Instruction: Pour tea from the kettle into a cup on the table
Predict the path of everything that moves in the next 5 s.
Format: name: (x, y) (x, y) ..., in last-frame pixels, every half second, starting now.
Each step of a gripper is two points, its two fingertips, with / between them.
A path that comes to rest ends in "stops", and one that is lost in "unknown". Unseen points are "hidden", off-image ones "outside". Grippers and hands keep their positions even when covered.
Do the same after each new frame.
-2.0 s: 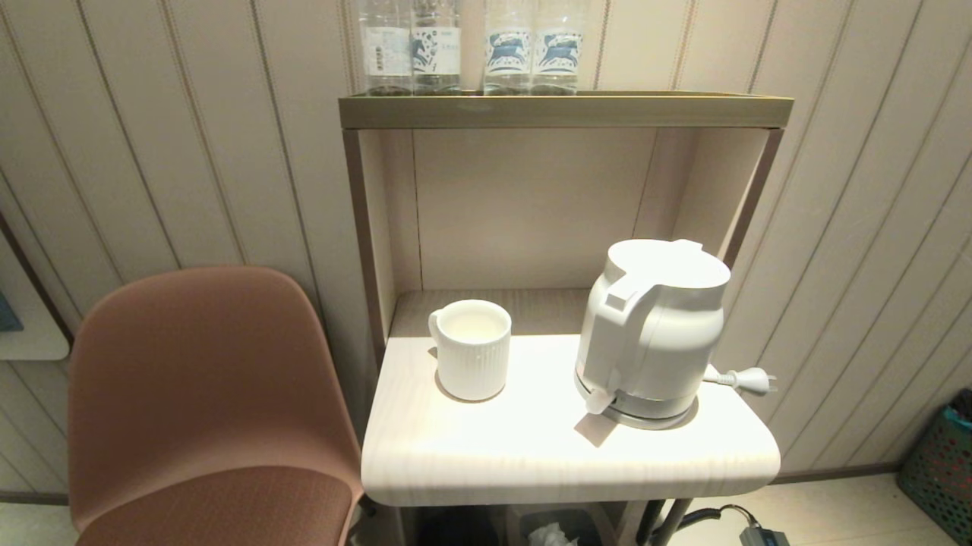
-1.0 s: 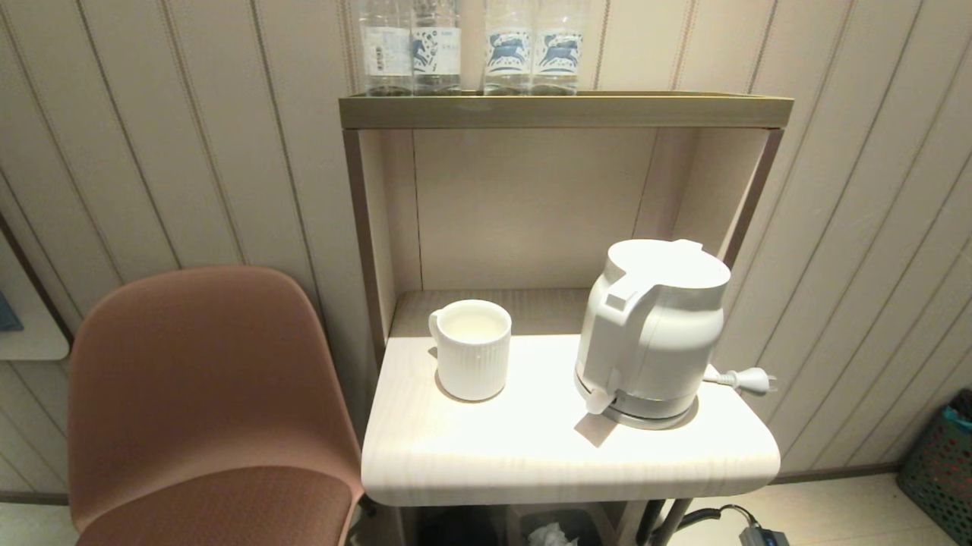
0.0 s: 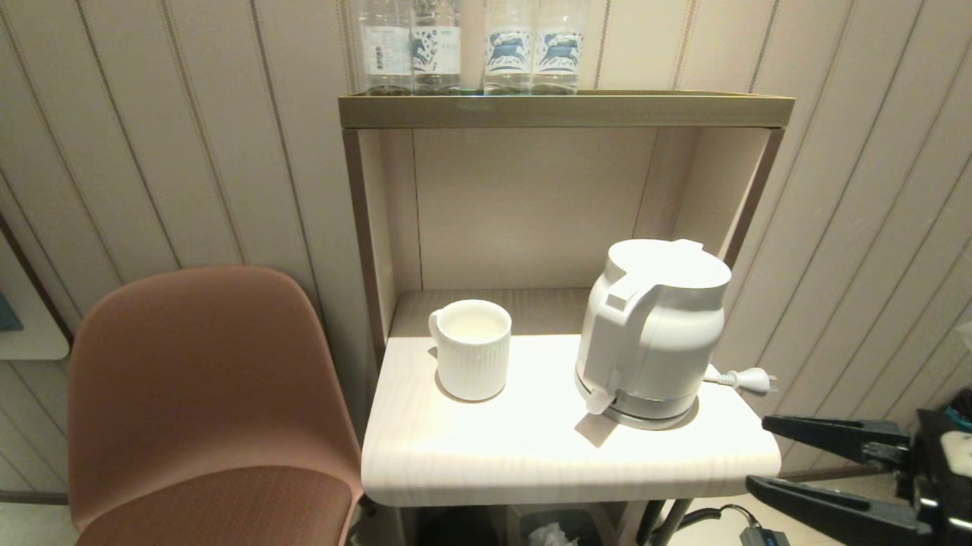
robot's right gripper: (735, 491)/(750, 431) (634, 452)/(688, 395) (607, 434)/(677, 385) (574, 402)/(646, 363) (555, 379)/(628, 348) (543, 371)/(613, 344) (531, 365)/(601, 339) (521, 356)/(592, 332) (519, 355)/(589, 331) (521, 355)/(591, 331) (540, 345)/(578, 332)

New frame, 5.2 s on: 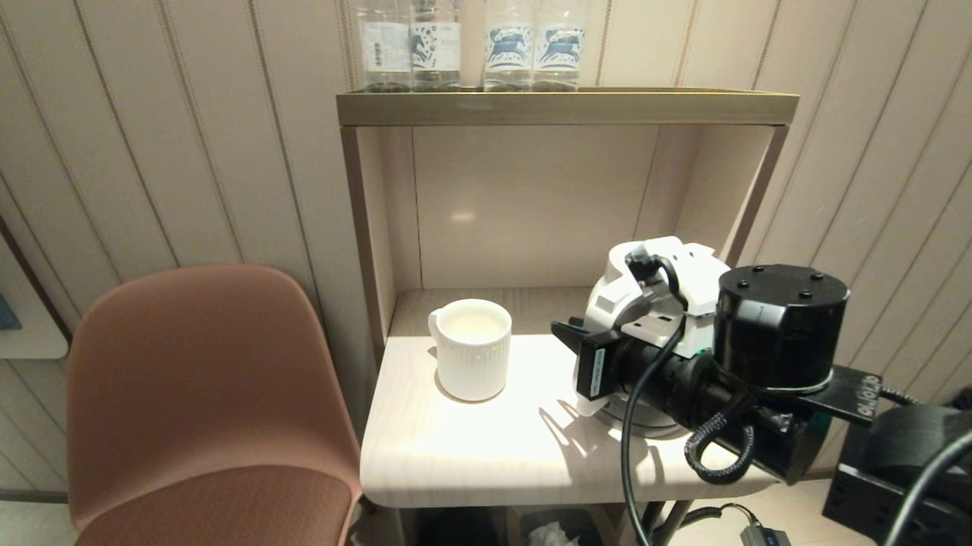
white electric kettle: (649, 332) (654, 333) (659, 333) (665, 330) (674, 317) (682, 305) (687, 310) (698, 314) (717, 298) (726, 283) (728, 278)
robot's right gripper: (552, 341)/(567, 336) (552, 340)/(567, 335) (568, 324)/(581, 318) (587, 300)/(602, 293) (590, 284)/(607, 277) (605, 283)/(622, 275) (591, 298)/(608, 288) (614, 286)/(630, 275) (620, 276)/(637, 265) (615, 279)/(632, 264) (641, 249)/(656, 236)

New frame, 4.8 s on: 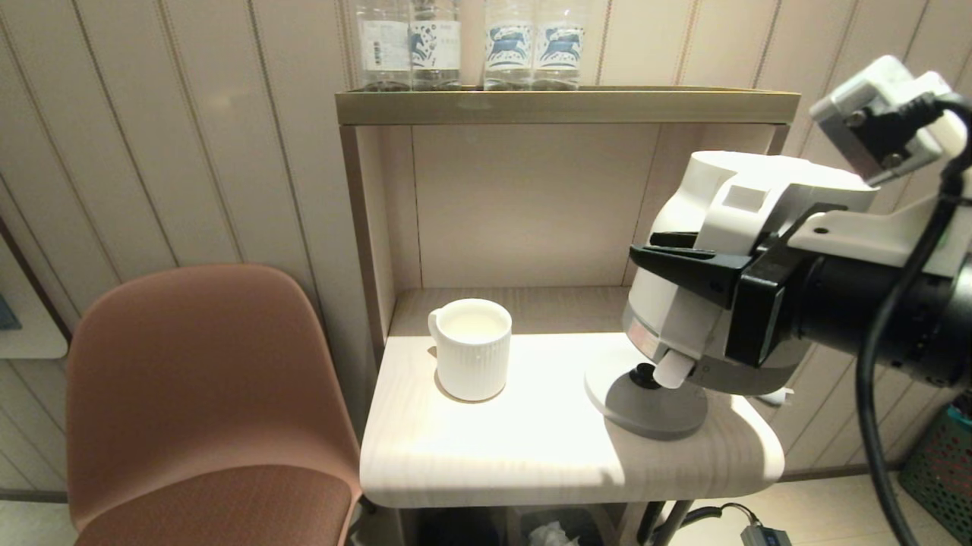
white electric kettle: (737, 273) (715, 284) (735, 309) (770, 316) (798, 318) (814, 321) (819, 325) (814, 322) (808, 325) (803, 328) (811, 344)
robot's right gripper: (630, 258)/(647, 245) (647, 263)/(657, 251) (709, 304)/(706, 288) (777, 308)/(761, 289) (831, 295)/(807, 277) (948, 303)/(899, 280) (956, 302)/(905, 279) (957, 302)/(903, 278) (966, 306)/(908, 280) (954, 325)/(899, 296) (962, 317)/(904, 290)

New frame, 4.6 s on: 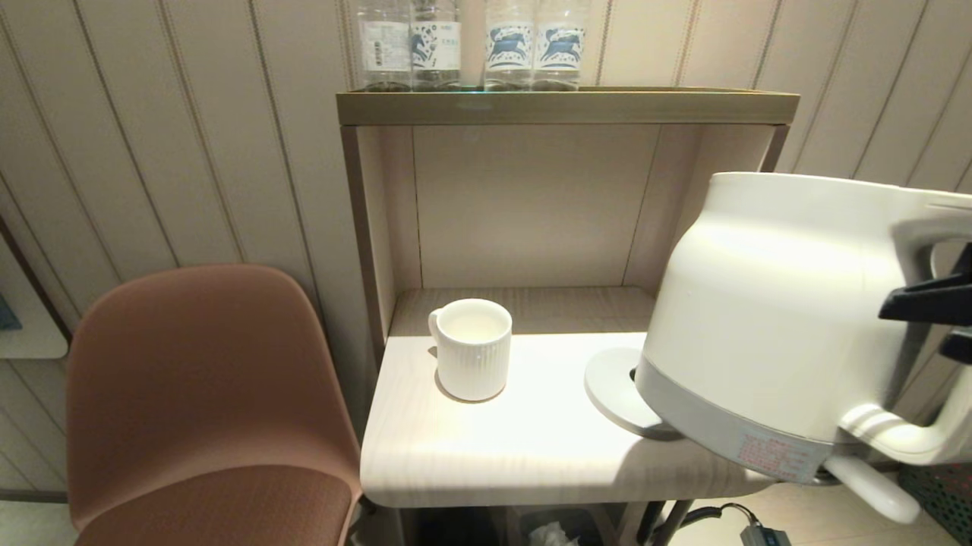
white electric kettle: (802, 329) (813, 348) (814, 363) (798, 371) (780, 350) (761, 367) (744, 392) (733, 367) (719, 345) (686, 350) (653, 356)
robot's right gripper: (950, 328)/(896, 298) (970, 316)/(910, 289) outside outside outside/(894, 293) (882, 347)/(821, 317) (914, 392)/(838, 352) (920, 361)/(840, 322) (901, 348)/(813, 307) (869, 348)/(776, 306) (795, 314)/(720, 280)

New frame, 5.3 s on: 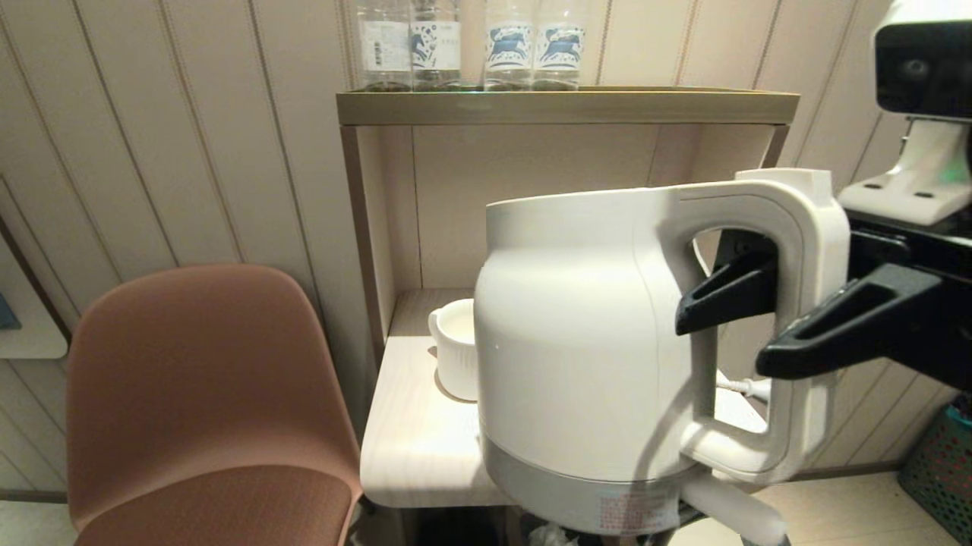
white electric kettle: (632, 359) (618, 356) (587, 342) (565, 339) (561, 342) (561, 345) (568, 348) (575, 350) (578, 350) (576, 347) (575, 343)
robot's right gripper: (765, 348)/(694, 313) (732, 346)/(669, 314) (666, 320)/(619, 297) (625, 318)/(588, 299) (616, 321)/(581, 302) (617, 321)/(582, 303) (625, 323)/(588, 304) (640, 326)/(601, 306) (648, 327)/(607, 306) (646, 318)/(605, 299) (634, 304)/(596, 288)

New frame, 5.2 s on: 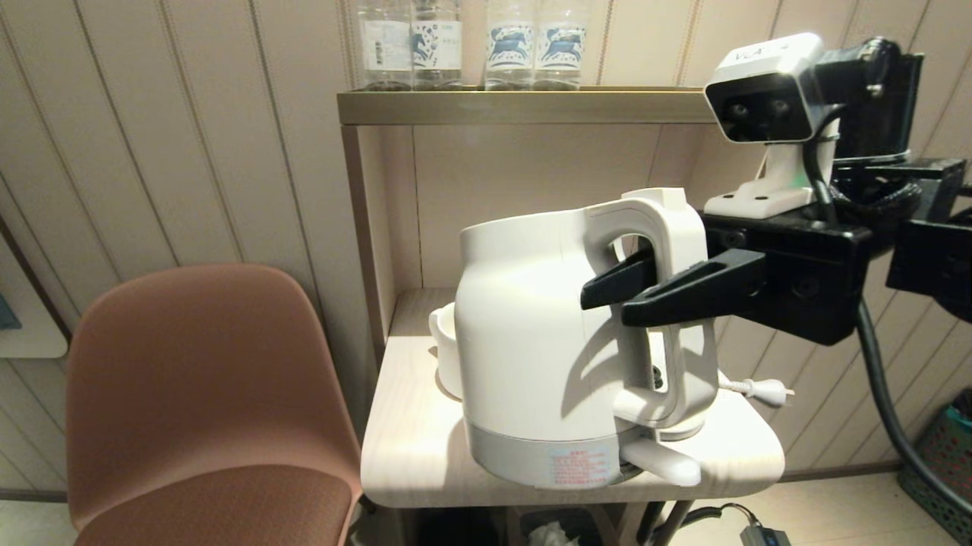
white electric kettle: (574, 341) (568, 336) (563, 331) (557, 326) (558, 328) (560, 330) (561, 328) (562, 324) (562, 325) (563, 330) (554, 327)
robot's right gripper: (629, 309)/(592, 293) (628, 296)/(591, 285) (609, 277)/(575, 270) (588, 267)/(558, 264) (588, 268)/(558, 265) (591, 264)/(560, 263) (593, 247)/(561, 247) (593, 242)/(561, 243) (593, 252)/(561, 253) (596, 244)/(561, 248) (582, 242)/(548, 246)

